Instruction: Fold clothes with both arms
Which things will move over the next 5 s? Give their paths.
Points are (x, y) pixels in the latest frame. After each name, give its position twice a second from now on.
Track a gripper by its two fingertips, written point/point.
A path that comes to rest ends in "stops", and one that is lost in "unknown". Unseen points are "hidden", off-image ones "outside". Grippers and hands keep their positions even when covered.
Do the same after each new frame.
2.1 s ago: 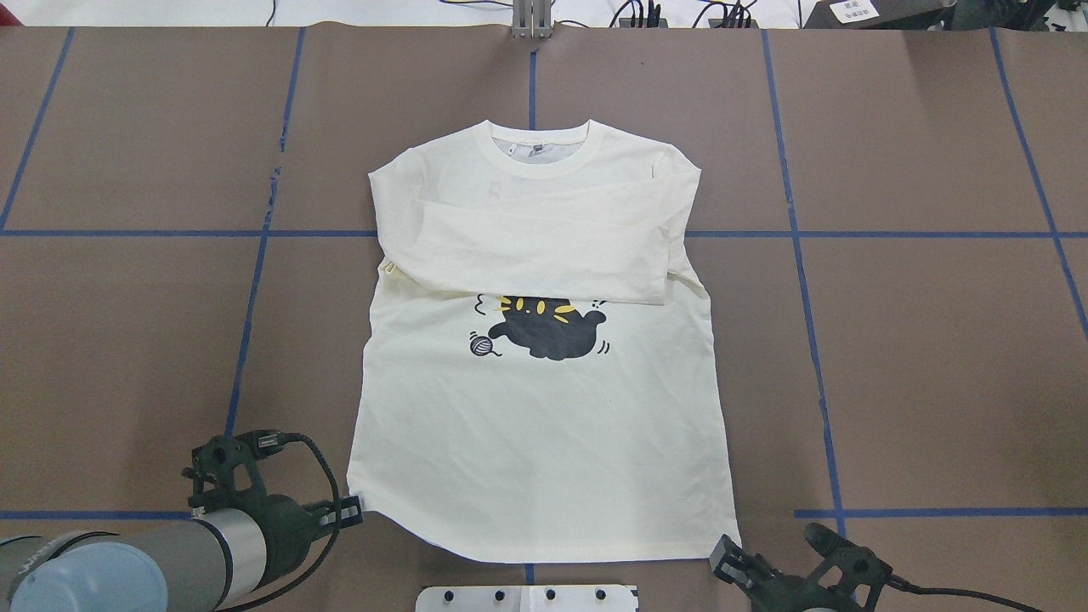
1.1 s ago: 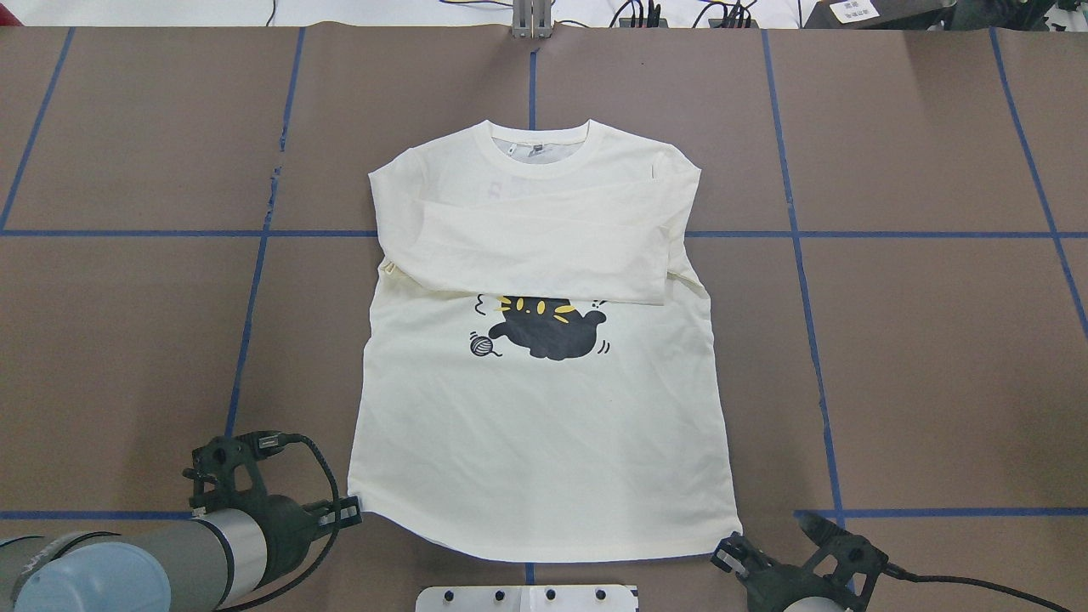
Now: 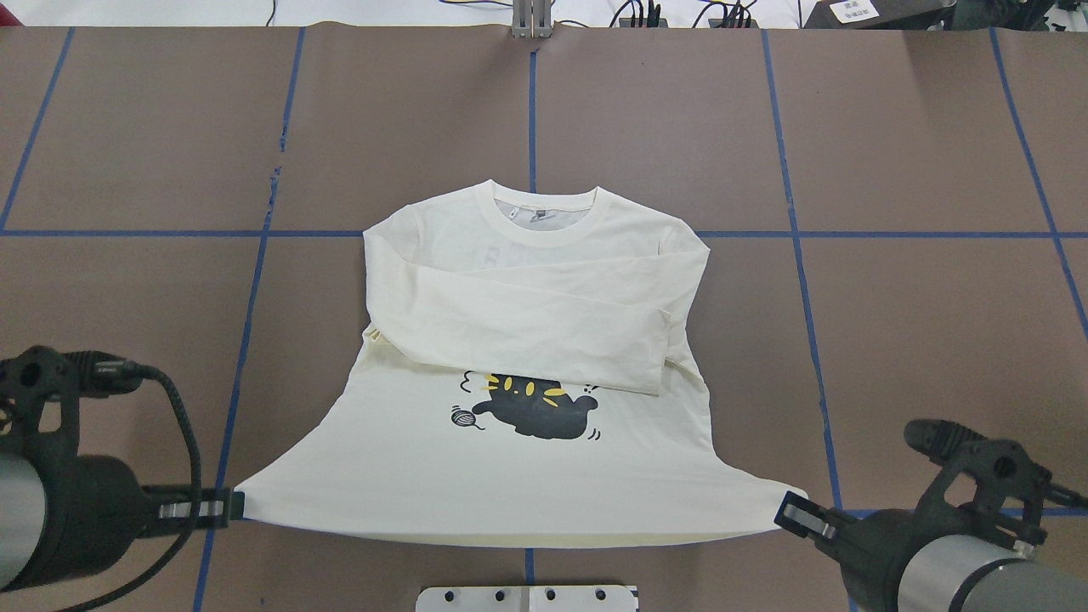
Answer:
white long-sleeve shirt: (532, 377) (532, 325) (539, 304) (539, 296) (537, 292) (537, 290) (537, 289) (537, 288) (535, 287) (526, 283) (483, 270)
robot's left gripper: (242, 502)/(243, 502) (292, 304)/(292, 304) (329, 217)/(329, 217) (375, 192)/(375, 192) (378, 194)/(379, 194) (362, 193)/(390, 199) (310, 265)/(368, 281) (341, 358)/(375, 363) (360, 376)/(381, 379) (349, 344)/(350, 344) (290, 215)/(291, 215)
robot's right gripper: (795, 513)/(797, 513) (769, 377)/(771, 378) (748, 249)/(749, 249) (723, 201)/(724, 202) (701, 199)/(702, 199) (681, 185)/(717, 197) (681, 178)/(742, 193) stops

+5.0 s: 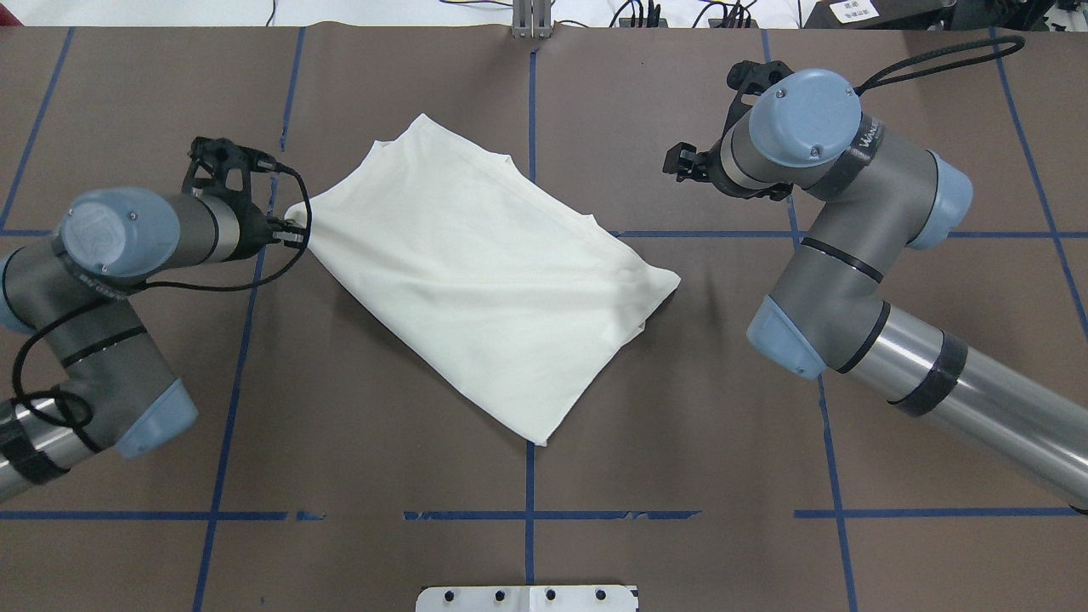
white long-sleeve shirt: (486, 272) (461, 244) (455, 230) (452, 228) (452, 228) (452, 228) (453, 229) (454, 229) (507, 255) (542, 276) (544, 279)
robot's left gripper: (292, 226)/(293, 226) (323, 117)/(324, 117) (316, 107)/(327, 109) (291, 118)/(344, 133) (281, 138)/(335, 152) (279, 142)/(332, 155) (278, 143)/(332, 156) (278, 144)/(332, 157) (283, 147)/(336, 157) (303, 163)/(355, 174) (356, 247)/(408, 250)
robot's right gripper: (682, 176)/(743, 192) (679, 173)/(741, 189) (661, 176)/(722, 195) (596, 172)/(651, 199) (542, 181)/(583, 205) (536, 221)/(570, 240) (542, 233)/(570, 247) (553, 239)/(556, 240) (606, 275)/(608, 277) (646, 314)/(659, 320) (646, 310)/(705, 330)

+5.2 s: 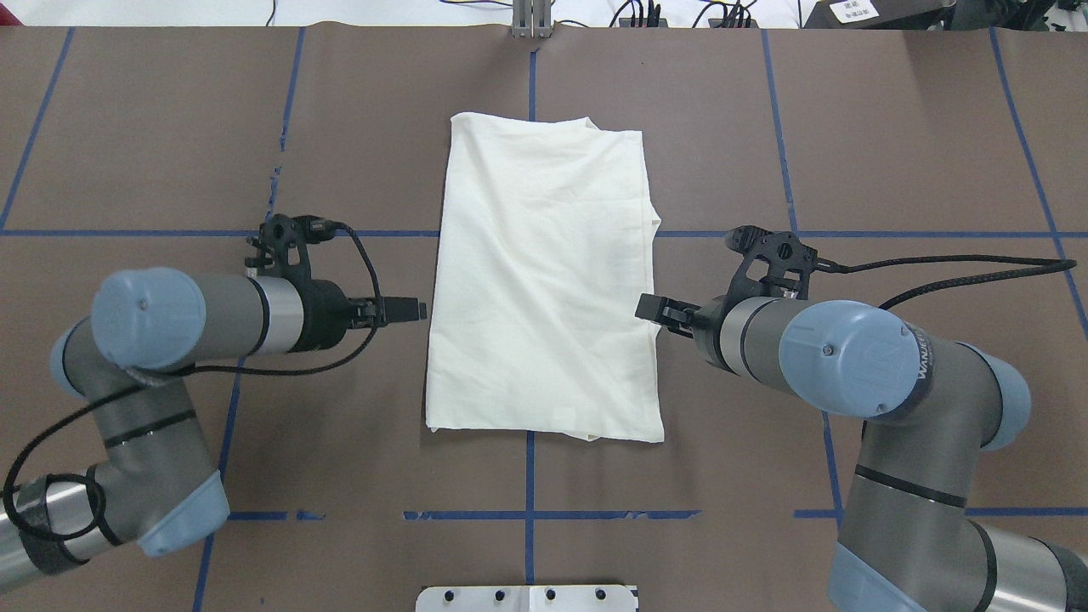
robot's left gripper: (371, 309)/(423, 305) (418, 406)/(450, 398) (425, 423)/(450, 416) (427, 423)/(450, 417) (437, 421)/(446, 419) (444, 419)/(446, 418) (448, 418)/(449, 417) (445, 418)/(446, 417) stops
robot's right gripper: (649, 311)/(713, 333) (650, 311)/(714, 332) (650, 310)/(713, 332) (650, 311)/(713, 332) (651, 311)/(714, 333) (653, 314)/(709, 343) (629, 328)/(677, 358) (598, 373)/(643, 406) (582, 397)/(625, 437) (563, 395)/(600, 434) (559, 390)/(593, 426)

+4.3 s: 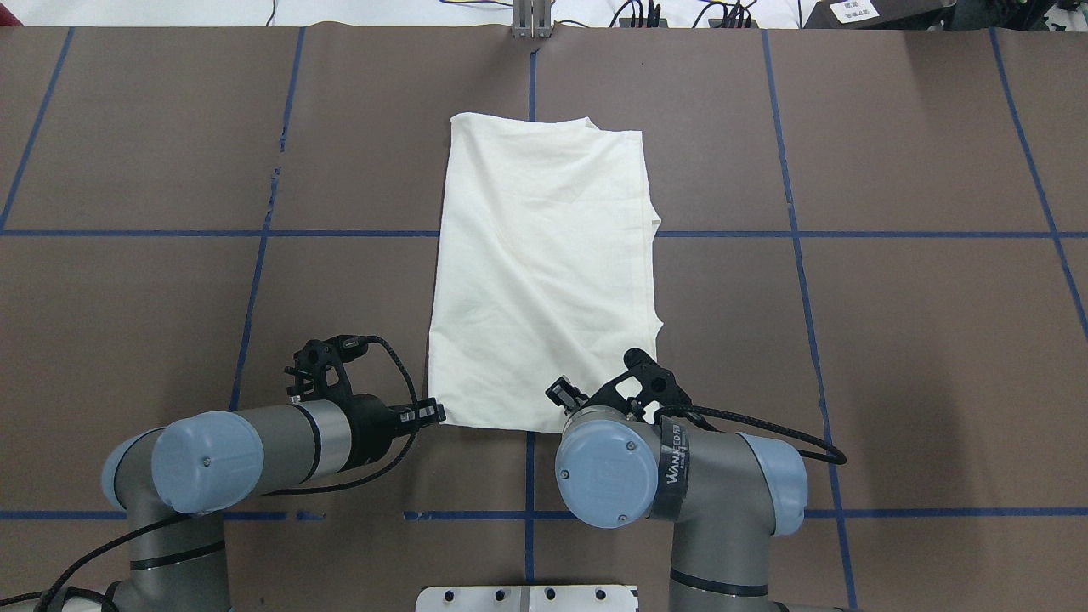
white long-sleeve shirt: (544, 279) (544, 279) (544, 279) (544, 279) (544, 279) (544, 279) (544, 279) (532, 346) (527, 384) (527, 356) (532, 336)
robot's left gripper: (442, 412)/(443, 412) (441, 411)/(443, 410) (441, 410)/(443, 410) (441, 411)/(443, 410) (441, 411)/(442, 410) (442, 411)/(443, 410) (444, 410)/(446, 410) (415, 431)/(417, 431) (420, 438)/(422, 437) (447, 328)/(449, 327) (461, 253)/(463, 252)
robot's right gripper: (574, 398)/(614, 438) (560, 391)/(594, 428) (557, 393)/(591, 429) (555, 400)/(589, 436) (558, 400)/(587, 430) (567, 408)/(570, 411) (576, 393)/(578, 395) (605, 437)/(607, 439) (605, 424)/(607, 426) (598, 340)/(600, 342) (597, 296)/(599, 298)

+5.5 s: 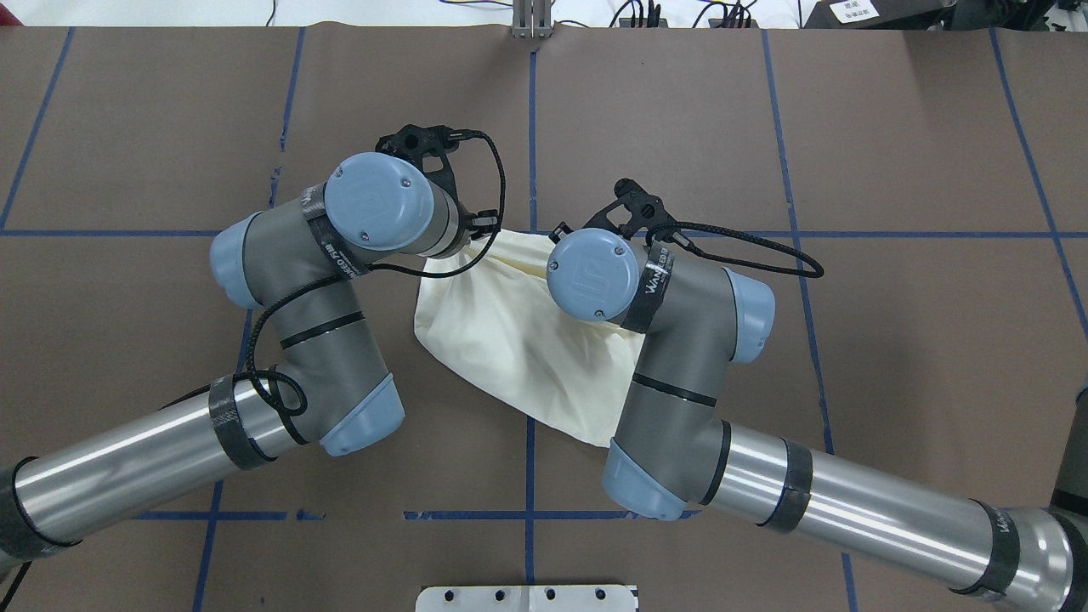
robot's left gripper: (464, 237)/(465, 237) (458, 241)/(460, 241) (424, 228)/(469, 229) (394, 220)/(452, 225) stops
robot's right gripper: (592, 262)/(594, 264) (596, 256)/(598, 257) (578, 232)/(616, 253) (558, 261)/(617, 285) (563, 297)/(612, 313) (593, 306)/(610, 309) (630, 258)/(632, 258) (619, 224)/(659, 224) (584, 257)/(646, 259) (585, 301)/(632, 303) (588, 316)/(627, 317)

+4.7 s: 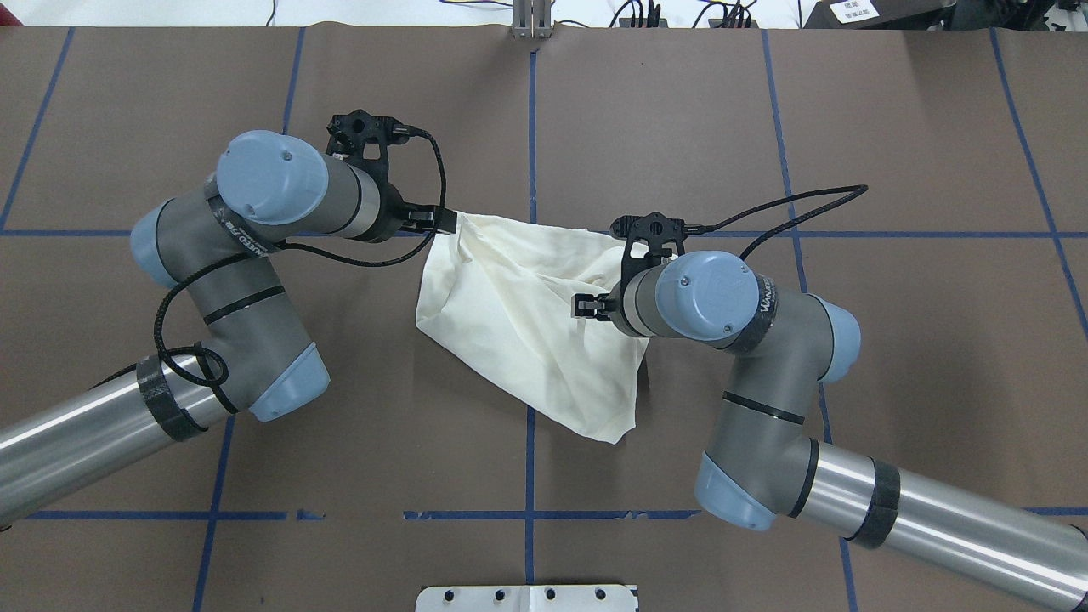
white long-sleeve shirt: (547, 315) (547, 315) (548, 312) (557, 298) (561, 296) (561, 296) (561, 296) (561, 296) (561, 298) (560, 301) (553, 306)
robot's left gripper: (388, 223)/(447, 227) (386, 224)/(445, 228) (388, 225)/(446, 228) (389, 227)/(448, 231) (413, 239)/(470, 241) (455, 293)/(508, 288) (466, 302)/(515, 297) (473, 311)/(521, 308) (481, 346)/(526, 347) (475, 358)/(504, 358) (475, 363)/(477, 363)
robot's right gripper: (585, 309)/(630, 311) (592, 316)/(623, 317) (612, 302)/(612, 302) (643, 250)/(643, 250) (629, 216)/(647, 219) (625, 178)/(681, 192) (627, 173)/(687, 189) stops

